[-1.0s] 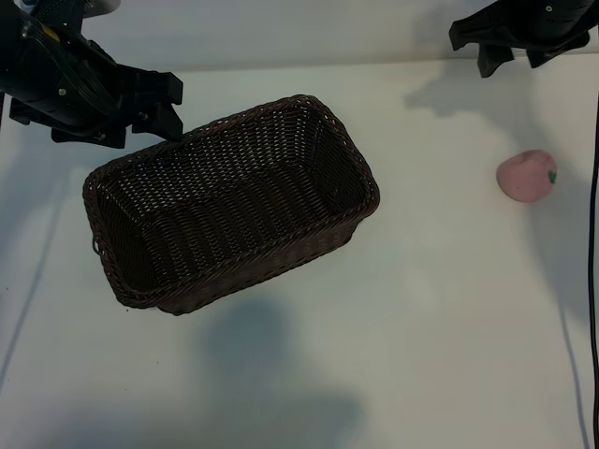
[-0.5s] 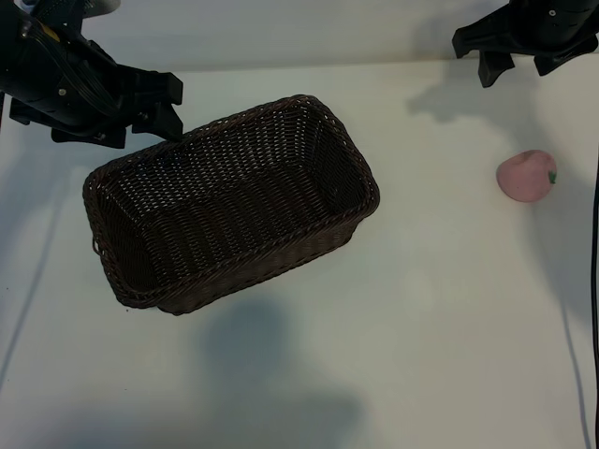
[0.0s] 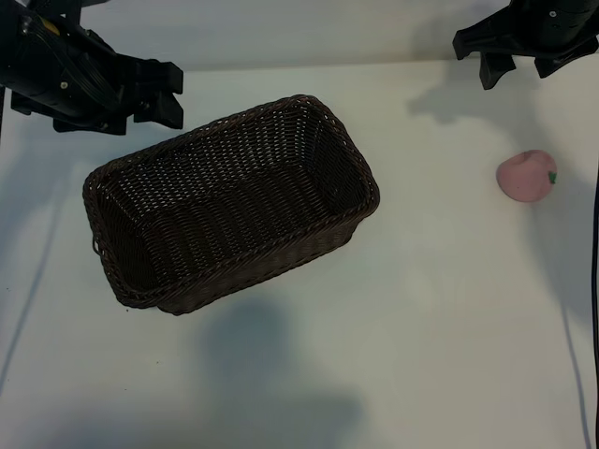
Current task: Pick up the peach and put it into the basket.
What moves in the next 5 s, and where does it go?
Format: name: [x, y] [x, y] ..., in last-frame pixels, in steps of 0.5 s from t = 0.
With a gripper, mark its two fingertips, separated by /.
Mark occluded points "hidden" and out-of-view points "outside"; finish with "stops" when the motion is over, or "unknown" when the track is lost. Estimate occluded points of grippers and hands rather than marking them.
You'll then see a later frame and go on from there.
dark brown wicker basket: [231, 203] [231, 203] [235, 202] [238, 201] [246, 201] [264, 197] [285, 155] [324, 156] [334, 169] [338, 172] [338, 172]
robot's left gripper: [130, 122]/[176, 117] [70, 194]/[121, 182] [89, 240]/[136, 225] [106, 256]/[146, 244] [128, 252]/[137, 249] [153, 231]/[160, 228] [163, 155]/[169, 153] [220, 164]/[226, 162] [228, 176]/[236, 174] [209, 165]/[249, 155] [169, 125]/[215, 117]
robot's right gripper: [488, 82]/[536, 72] [489, 85]/[537, 74] [489, 85]/[537, 74] [489, 85]/[537, 74] [489, 85]/[537, 74] [489, 85]/[537, 74] [490, 87]/[538, 76] [490, 87]/[538, 76] [490, 87]/[538, 76] [490, 87]/[538, 77] [501, 97]/[551, 86]

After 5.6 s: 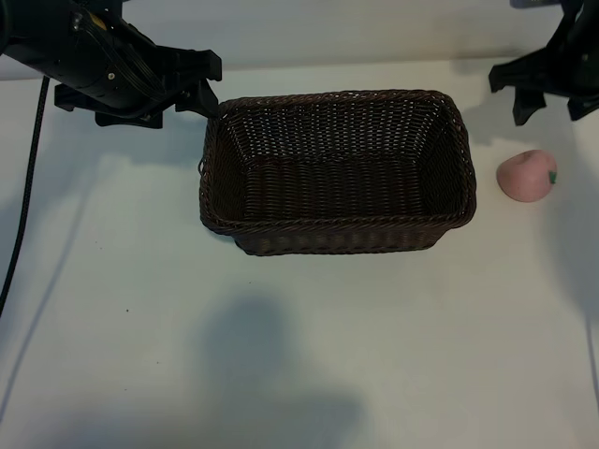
pink peach: [527, 176] [527, 176] [529, 176] [493, 163] [445, 147] [397, 145] [368, 165] [365, 182] [361, 199] stops
robot's right gripper: [522, 119]/[570, 115] [509, 168]/[553, 165] [536, 174]/[539, 174] [567, 103]/[571, 102] [519, 98]/[523, 97] [397, 128]/[400, 127] [368, 156]/[371, 155] [354, 167]/[386, 157] [416, 103]/[454, 86] [531, 71]/[575, 60] [533, 72]/[577, 62]

